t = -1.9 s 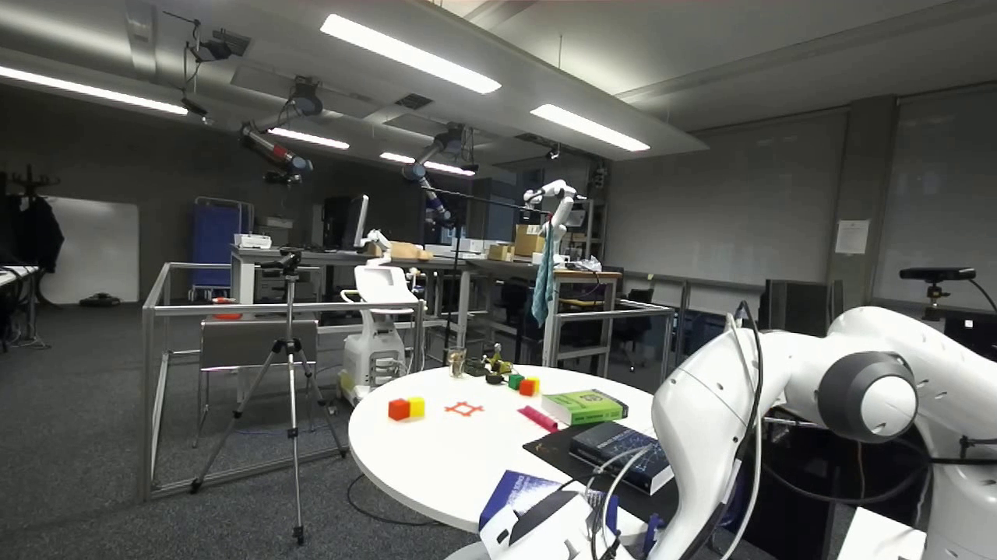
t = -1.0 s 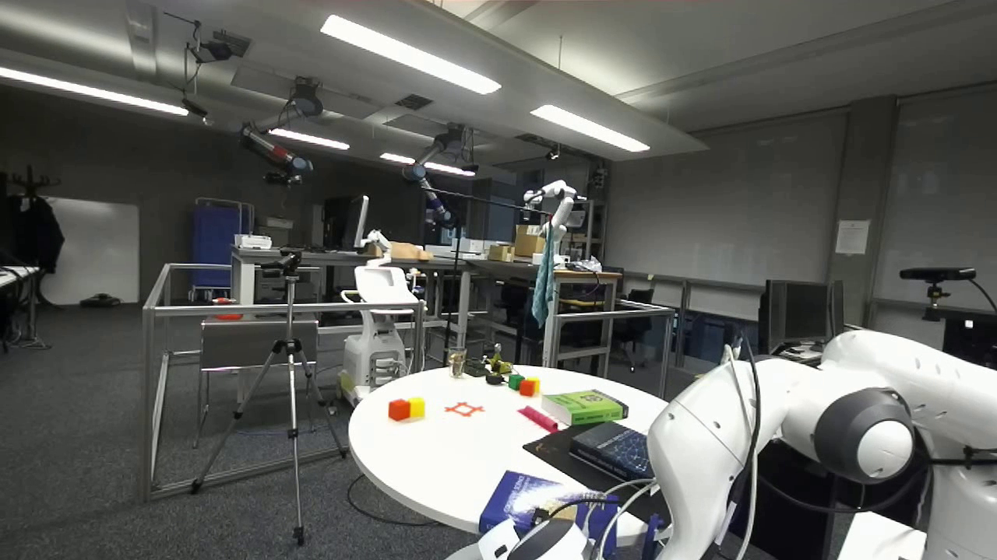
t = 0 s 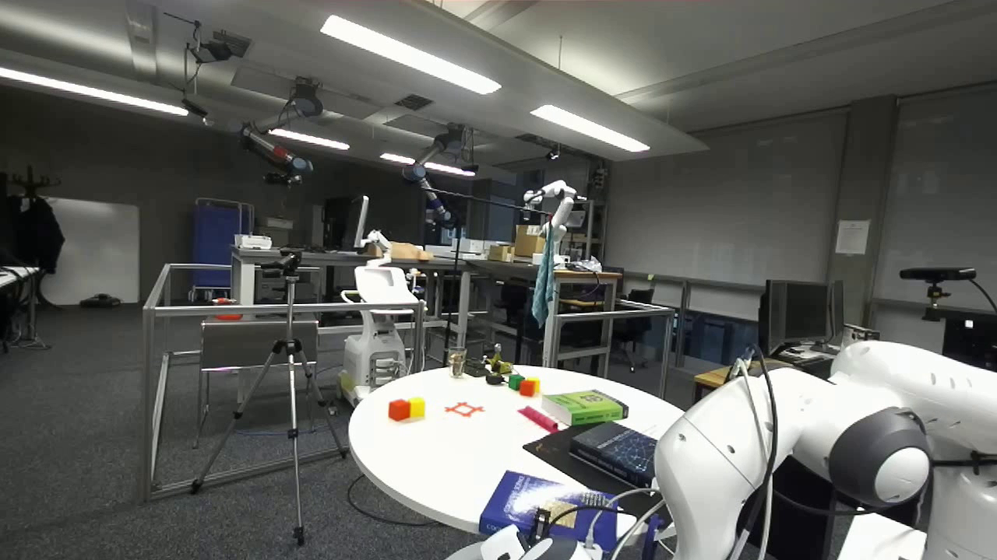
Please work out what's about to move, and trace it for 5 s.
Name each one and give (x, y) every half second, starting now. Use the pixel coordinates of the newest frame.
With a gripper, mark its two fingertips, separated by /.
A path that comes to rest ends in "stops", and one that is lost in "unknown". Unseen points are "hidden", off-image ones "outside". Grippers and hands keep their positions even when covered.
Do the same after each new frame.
blue hardcover book: (553, 507) (554, 507) (556, 507) (554, 504) (548, 495) (546, 474) (559, 447) (577, 427) (589, 418) (597, 411) (606, 405)
gripper: (543, 512)/(537, 544) (543, 519)/(540, 539) (546, 512)/(544, 532) (546, 503)/(545, 522) (543, 496)/(541, 515) (538, 471)/(535, 489) (550, 442)/(547, 460) (564, 420)/(559, 437) (572, 407)/(568, 424) (584, 398)/(580, 415) (597, 391)/(593, 407)

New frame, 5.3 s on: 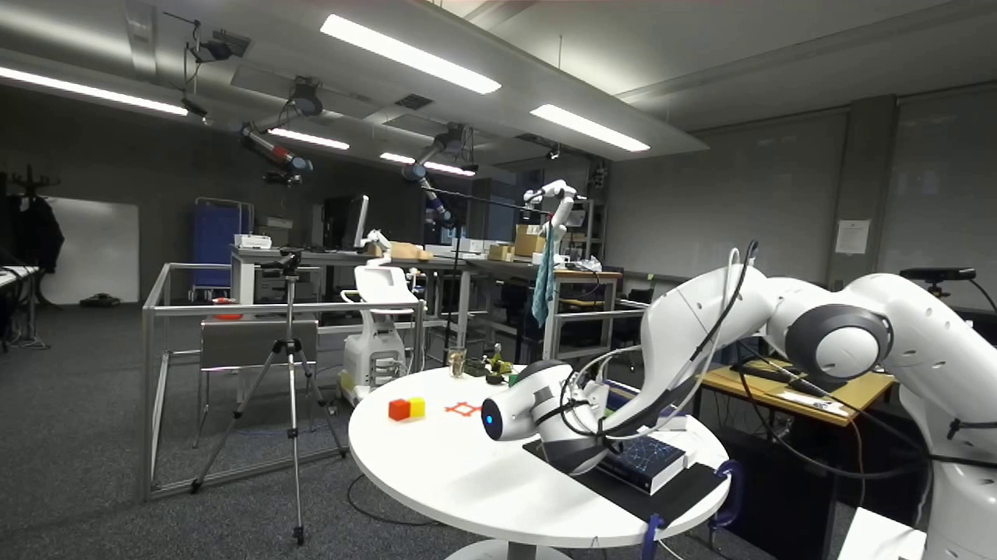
blue hardcover book: (612, 401) (618, 398) (620, 400) (622, 401) (623, 403) (624, 405) (625, 407) (626, 410) (629, 415) (633, 419) (640, 424)
gripper: (605, 387)/(602, 403) (612, 385)/(609, 401) (616, 386)/(613, 402) (620, 387)/(616, 402) (623, 384)/(620, 399) (623, 382)/(620, 396) (623, 383)/(620, 398) (619, 387)/(616, 401) (616, 393)/(612, 408) (616, 395)/(613, 409) (624, 400)/(620, 414)

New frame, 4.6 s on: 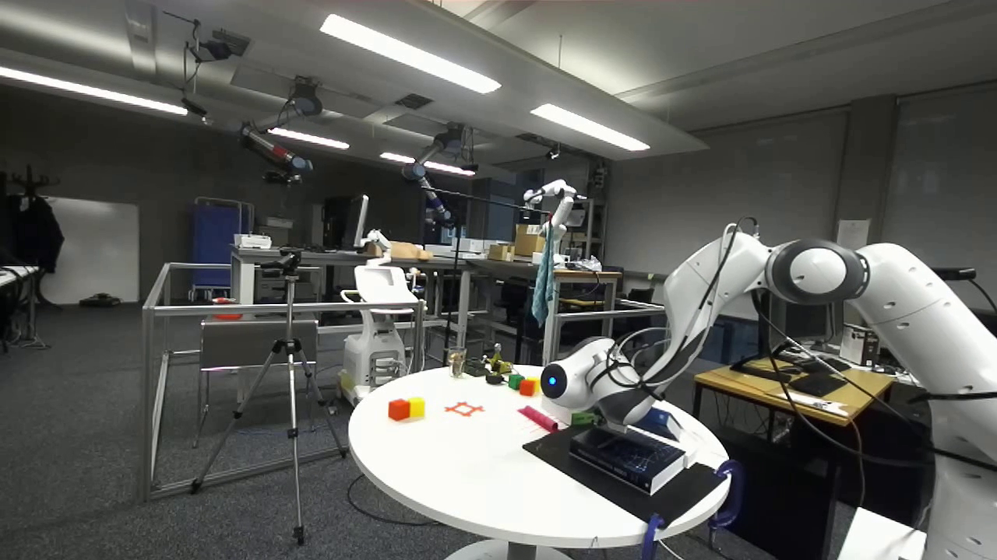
gripper: (617, 395)/(614, 410) (626, 401)/(623, 416) (637, 405)/(633, 419) (639, 402)/(634, 416) (640, 402)/(635, 416) (638, 398)/(632, 412) stops

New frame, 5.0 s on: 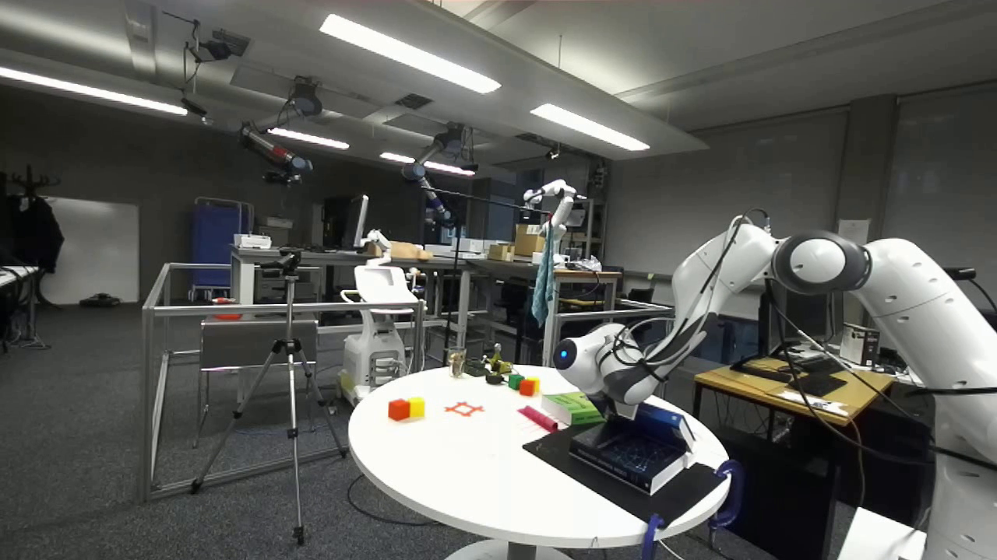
blue hardcover book: (643, 422) (640, 423) (636, 423) (630, 424) (625, 431) (619, 438) stops
gripper: (631, 399)/(627, 412) (629, 399)/(624, 413) (624, 399)/(620, 412) (617, 403)/(614, 416) (589, 402)/(581, 429) (576, 401)/(568, 426) (582, 394)/(575, 418) (598, 391)/(591, 412) (613, 392)/(605, 412) (628, 394)/(619, 412) (640, 392)/(630, 409)

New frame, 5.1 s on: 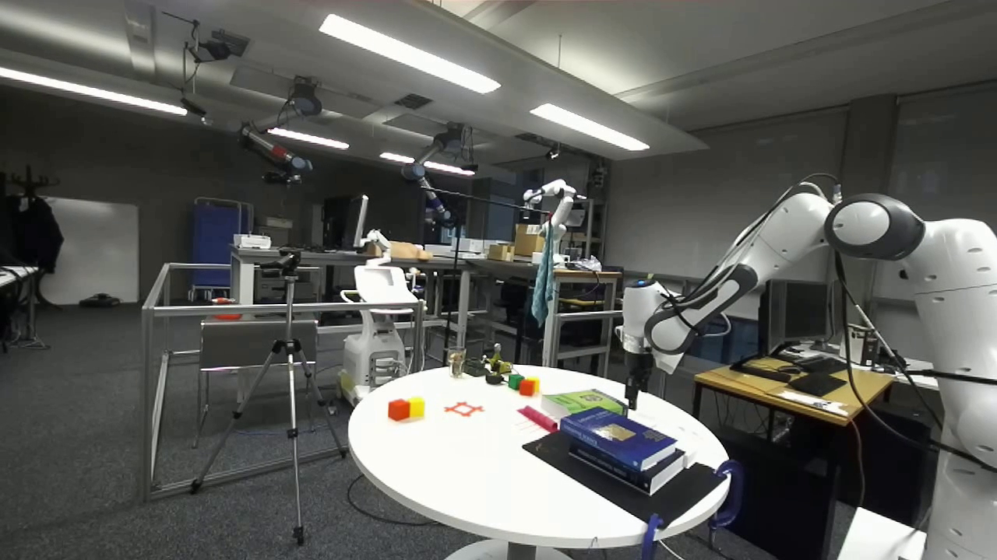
gripper: (643, 392)/(632, 408) (643, 394)/(633, 411) (643, 394)/(633, 411) (643, 394)/(633, 411) (644, 396)/(634, 413) (655, 392)/(643, 408) (662, 389)/(651, 405) (665, 390)/(654, 404) (665, 393)/(653, 406) (661, 399)/(649, 411) (661, 403)/(648, 414)

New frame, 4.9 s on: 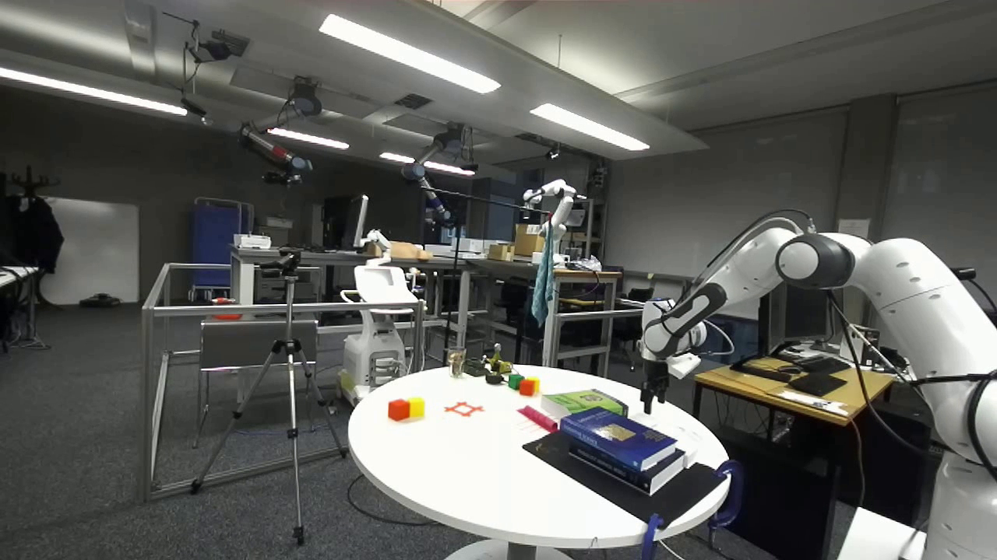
gripper: (661, 402)/(649, 413) (657, 410)/(645, 419) (655, 414)/(643, 424) (652, 418)/(640, 428) (650, 421)/(639, 431) (649, 421)/(639, 432) (650, 421)/(640, 432) (653, 423)/(642, 433) (653, 423)/(643, 434) (669, 419)/(658, 430) (664, 420)/(652, 429)

